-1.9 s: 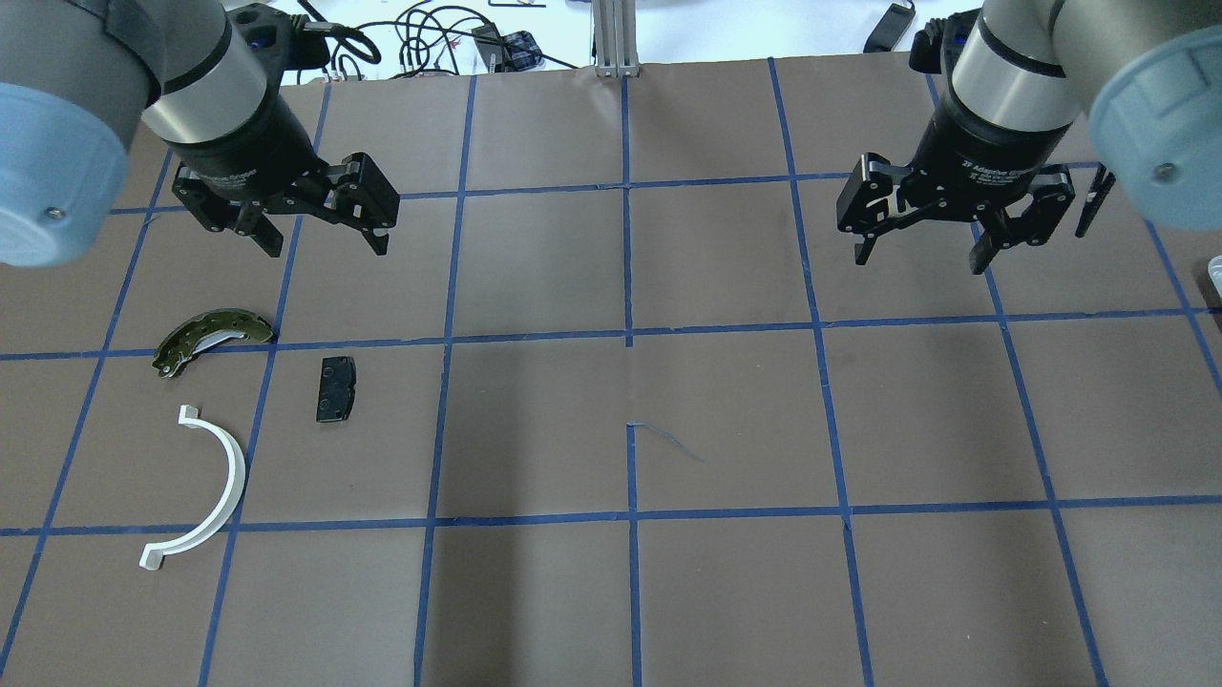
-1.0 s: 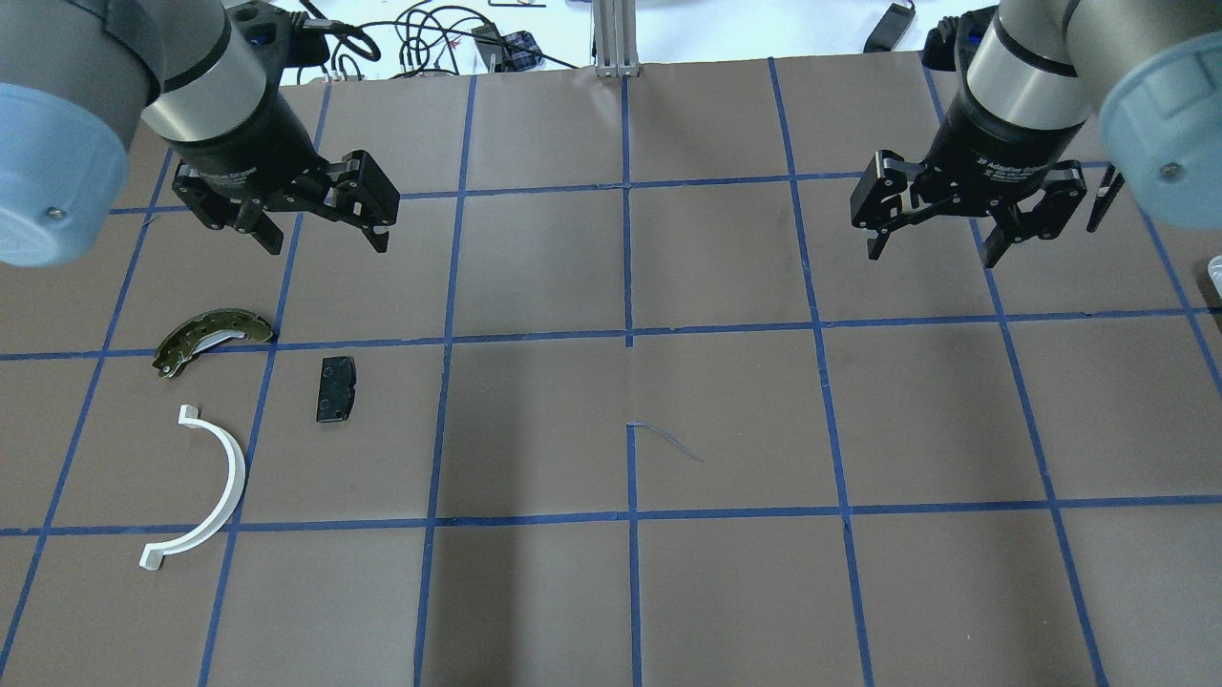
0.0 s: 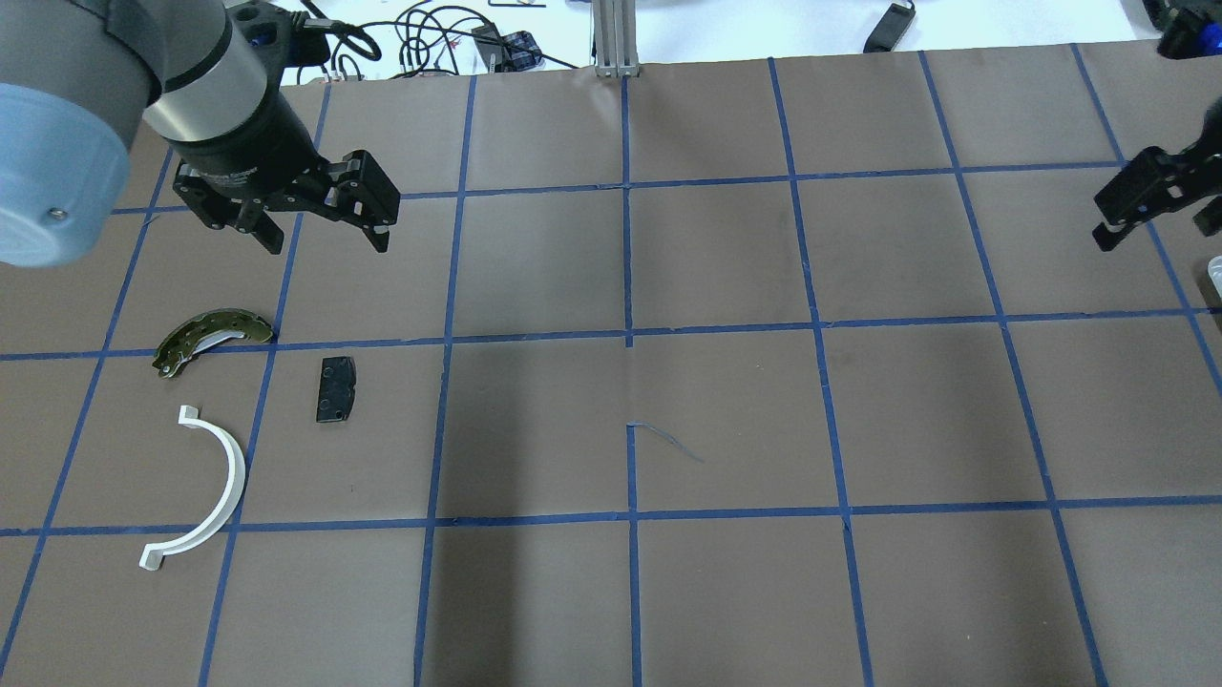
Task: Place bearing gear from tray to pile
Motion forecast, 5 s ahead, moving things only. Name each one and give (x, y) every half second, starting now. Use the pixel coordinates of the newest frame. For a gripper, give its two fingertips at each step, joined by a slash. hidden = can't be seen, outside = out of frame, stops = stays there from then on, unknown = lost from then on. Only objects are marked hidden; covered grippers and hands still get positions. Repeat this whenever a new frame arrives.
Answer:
robot's right gripper: (1107, 241)/(1203, 228) outside outside outside outside outside outside outside outside outside outside

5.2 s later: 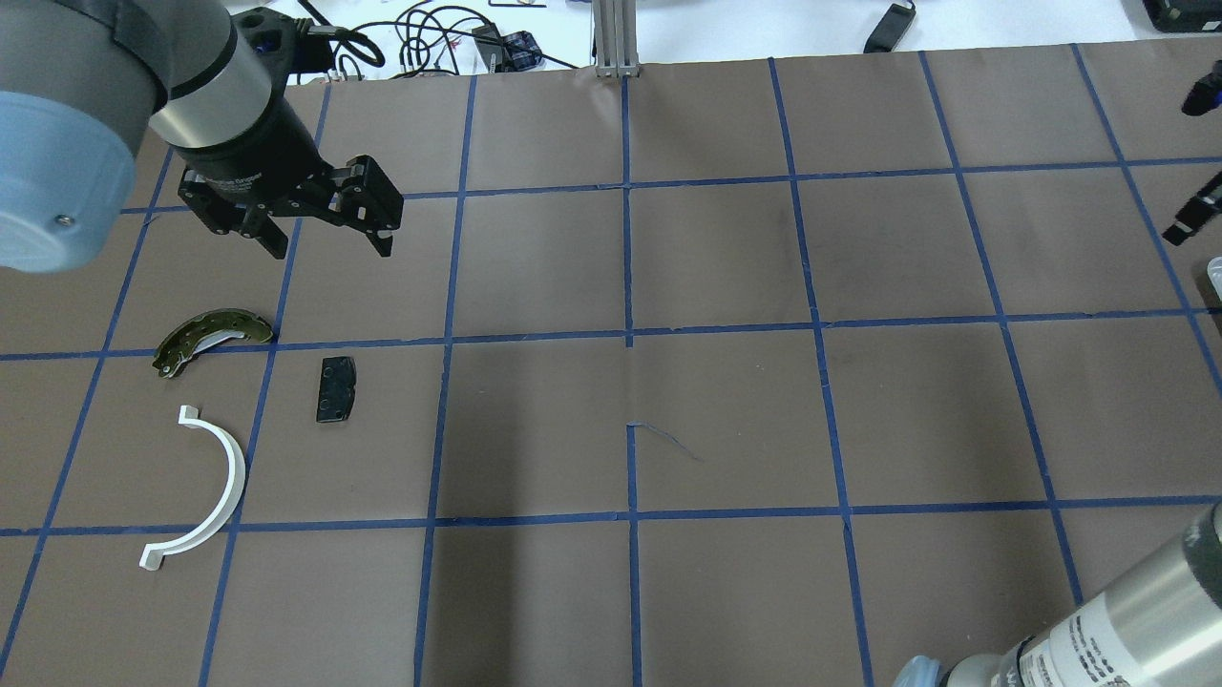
small black bearing gear: (1170, 239) (996, 197) (847, 219) (707, 271) (645, 346) (611, 381) (607, 394) stops
robot's left gripper: (290, 251)/(386, 248) (279, 249)/(375, 245) (280, 253)/(375, 249) (280, 256)/(375, 251) (280, 256)/(375, 252) (284, 258)/(379, 253) (294, 260)/(387, 254) (345, 283)/(435, 273) (468, 308)/(546, 302) (530, 352)/(599, 348) (563, 380)/(629, 378)
robot's right gripper: (1175, 235)/(1187, 227) (997, 190)/(1014, 185) (823, 201)/(841, 199) (700, 272)/(719, 271) (636, 348)/(653, 347) (604, 381)/(622, 380) (585, 377)/(617, 376) (612, 319)/(682, 320) (786, 248)/(858, 251) (990, 244)/(1066, 240) (1173, 275)/outside

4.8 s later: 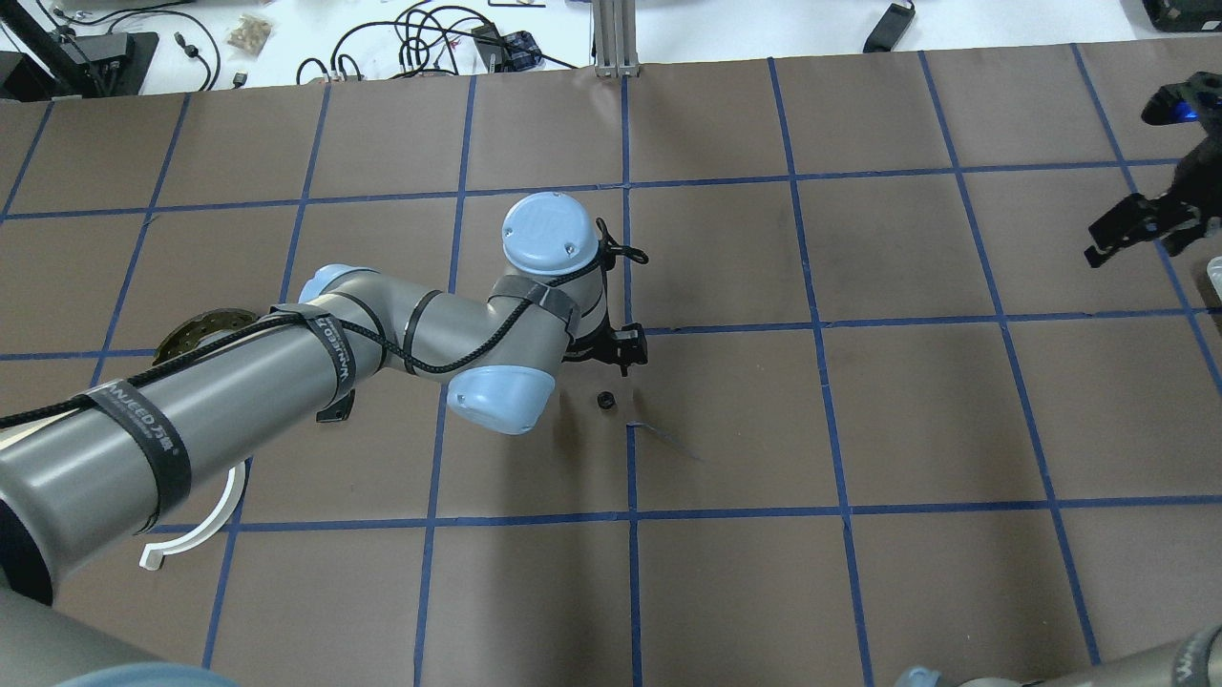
small black bearing gear: (605, 401) (605, 401) (605, 401) (597, 391) (548, 368) (432, 372) (343, 396) (291, 418) (261, 435) (276, 435) (292, 441)
robot's left gripper: (552, 369)/(619, 367) (565, 393)/(629, 392) (575, 396)/(622, 395) (586, 391)/(607, 390) (545, 361)/(567, 361) (426, 362)/(449, 363) (293, 396)/(315, 399) (248, 423)/(269, 426) (256, 430)/(276, 432) (266, 428)/(291, 430) (241, 413)/(303, 418)
robot's right gripper: (1095, 258)/(1169, 248) outside outside outside outside outside outside outside outside outside outside

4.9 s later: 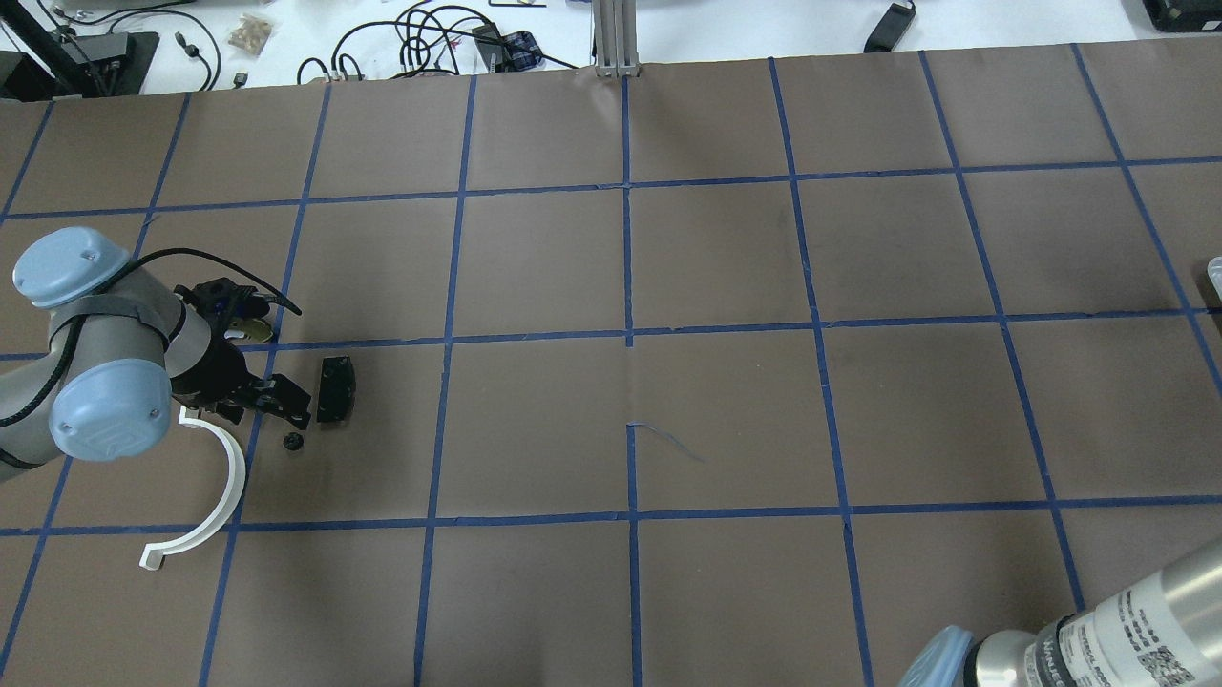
small black bearing gear: hidden hidden hidden (864, 288) (739, 325) (621, 361) (588, 387) (577, 393) stops
robot's left gripper: (244, 418)/(304, 423) (237, 378)/(303, 385) (252, 321)/(329, 322) (288, 257)/(379, 260) (291, 263)/(389, 265) (289, 255)/(388, 257) (290, 257)/(389, 259) (289, 259)/(387, 261) (324, 259)/(418, 261) (429, 285)/(510, 287) (501, 353)/(573, 351)
robot's right gripper: outside (1158, 262)/(1176, 258) (1011, 260)/(1030, 259) (847, 284)/(867, 285) (700, 316)/(719, 319) (613, 359)/(632, 362) (580, 389)/(598, 391) (565, 360)/(617, 368) (657, 289)/(729, 300) (798, 259)/(878, 266) (870, 246)/(966, 248)

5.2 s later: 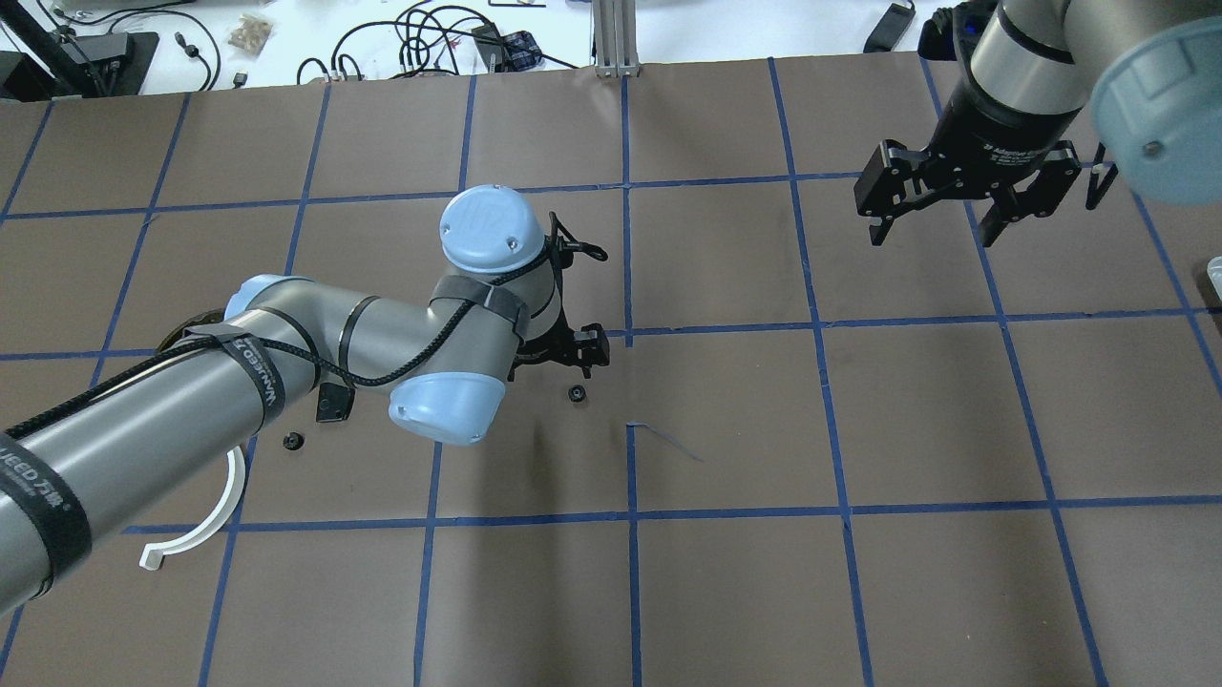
small black bearing gear: (577, 393) (577, 393) (577, 393) (577, 393) (576, 390) (566, 368) (492, 325) (389, 320) (320, 342) (295, 376) (281, 397)
robot's left gripper: (513, 372)/(583, 369) (536, 393)/(604, 391) (544, 392)/(608, 390) (551, 394)/(603, 393) (570, 395)/(587, 395) (561, 366)/(578, 365) (484, 316)/(502, 316) (373, 319)/(391, 320) (295, 344)/(313, 345) (280, 384)/(297, 385) (276, 397)/(292, 397)

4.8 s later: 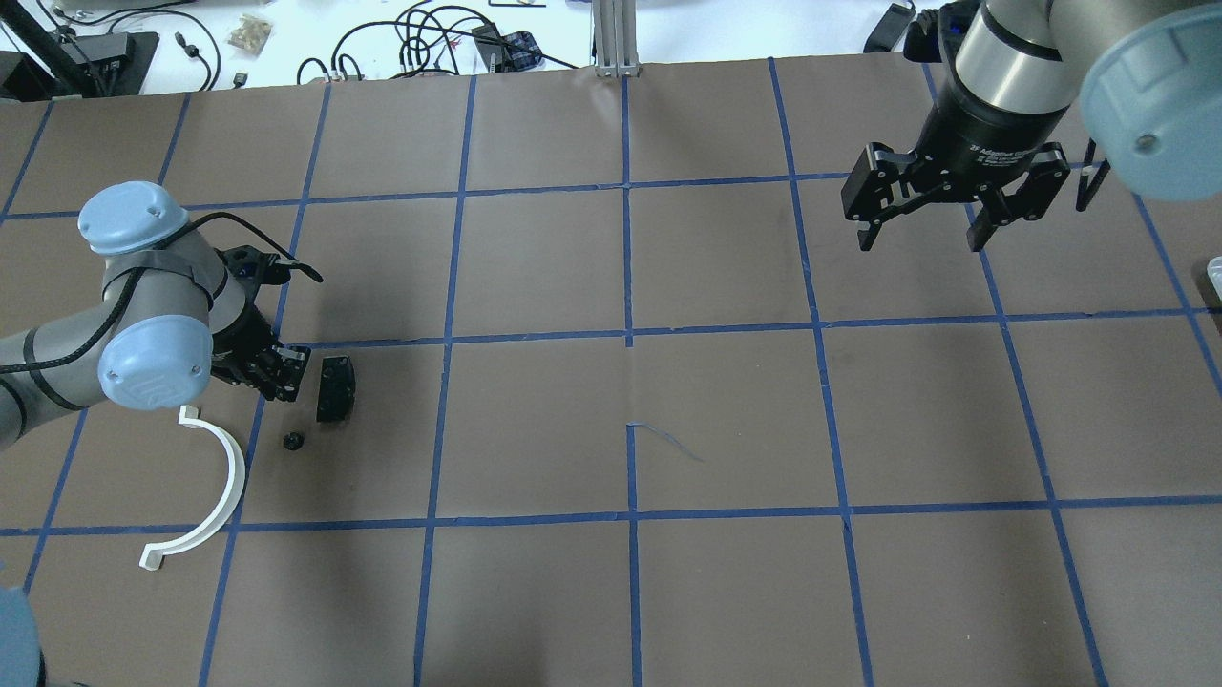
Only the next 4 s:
robot's left gripper: (276, 394)/(292, 395) (277, 399)/(294, 399) (280, 401)/(296, 401) (263, 393)/(313, 394) (236, 357)/(306, 357) (180, 299)/(266, 293) (149, 287)/(243, 279) (239, 265)/(338, 258) (285, 265)/(383, 263)

